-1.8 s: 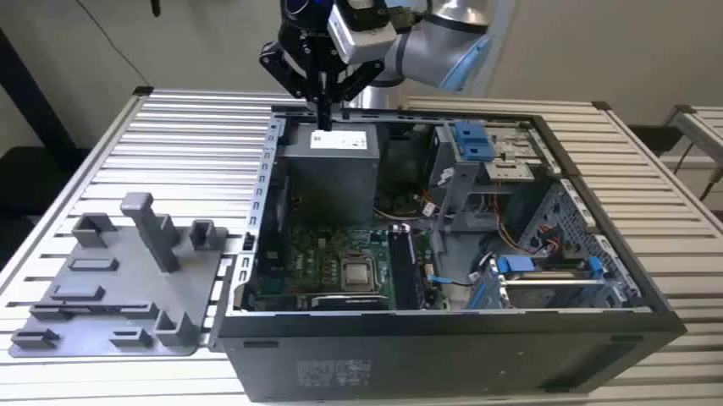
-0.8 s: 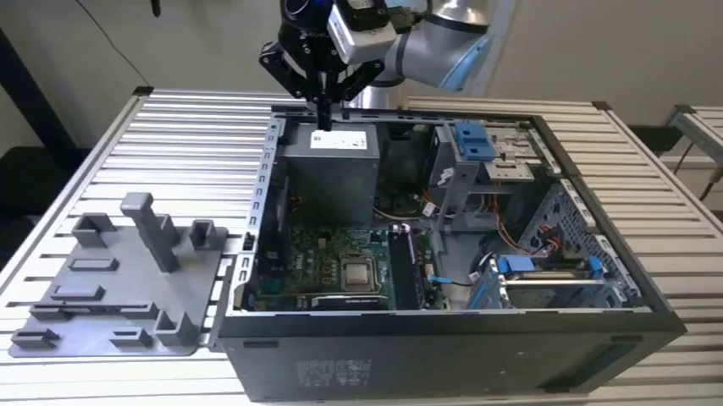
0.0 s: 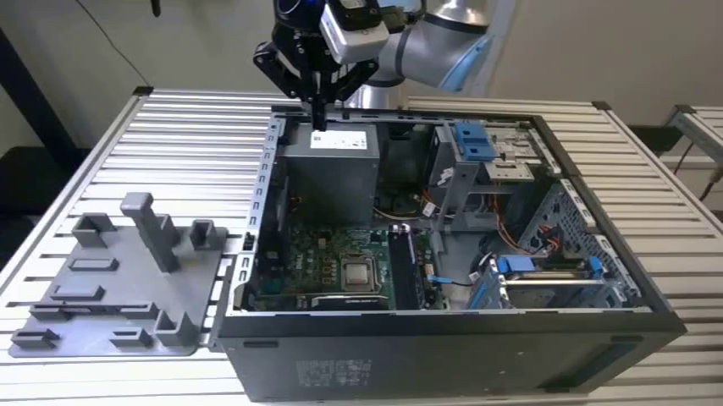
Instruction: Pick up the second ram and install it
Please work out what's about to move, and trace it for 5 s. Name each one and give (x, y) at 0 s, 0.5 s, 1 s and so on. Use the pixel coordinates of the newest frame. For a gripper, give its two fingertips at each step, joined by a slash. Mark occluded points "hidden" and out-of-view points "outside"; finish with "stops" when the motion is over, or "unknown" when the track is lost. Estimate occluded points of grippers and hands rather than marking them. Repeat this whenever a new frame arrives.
black two-finger gripper: (315, 130)/(322, 130) (308, 130)/(315, 130) (302, 130)/(309, 130) (293, 130)/(300, 130) (283, 130)/(290, 130) (275, 130)/(281, 130) (262, 130)/(269, 130) (249, 130)/(256, 131) (235, 130)/(242, 132) (220, 131)/(228, 132) (203, 132)/(211, 133)

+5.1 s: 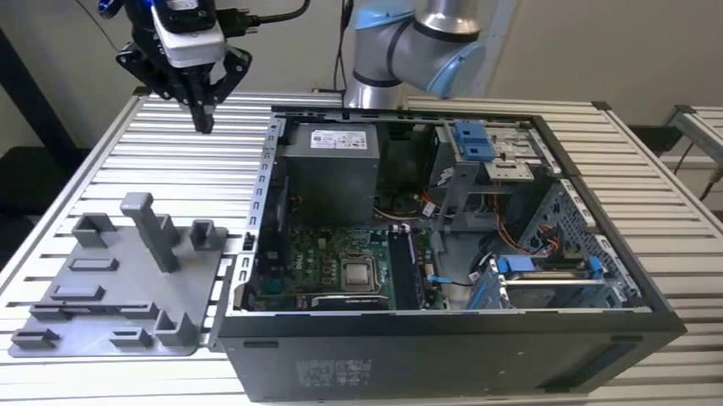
black two-finger gripper: (200, 132)/(208, 133) (184, 132)/(192, 133) (170, 133)/(178, 134) (158, 133)/(165, 134) (144, 134)/(152, 135) (129, 134)/(137, 135) (113, 134)/(120, 135) (97, 134)/(104, 135) (82, 134)/(89, 135) (73, 135)/(80, 136) (66, 135)/(72, 137)

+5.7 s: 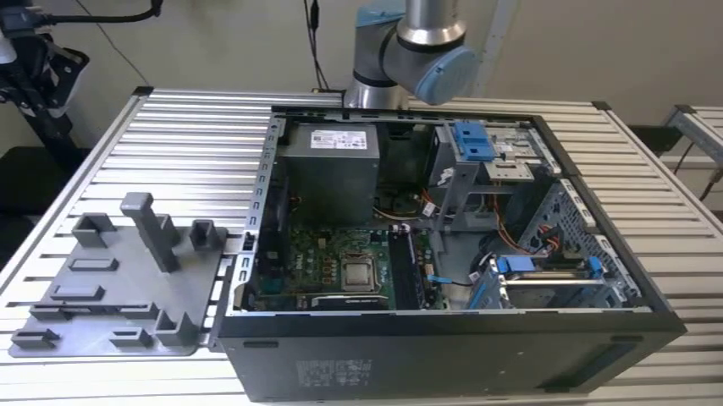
black two-finger gripper: (55, 136)/(62, 138) (49, 144)/(56, 145) (41, 152)/(48, 153) (34, 162)/(40, 163) (26, 174)/(32, 176) (18, 189)/(24, 190) (10, 203)/(16, 205) (7, 208)/(14, 209) stops

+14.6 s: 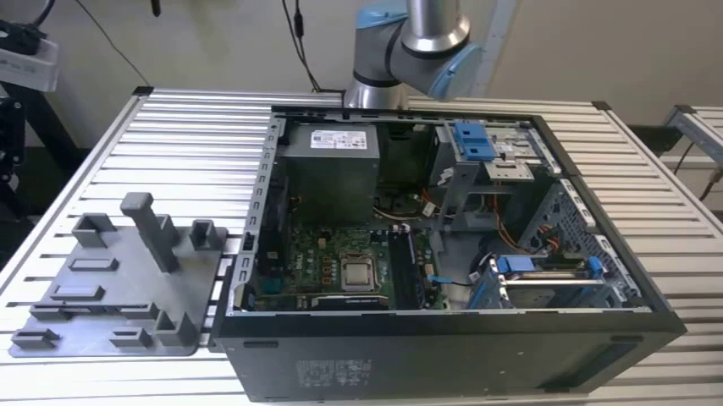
black two-finger gripper: (19, 221)/(23, 217) (20, 221)/(23, 217) (21, 222)/(24, 217) (21, 223)/(25, 217) (16, 229)/(29, 213) (12, 235)/(32, 209) (7, 240)/(35, 205) (3, 246)/(38, 201) (2, 251)/(42, 199) (2, 255)/(46, 198) (2, 260)/(50, 196)

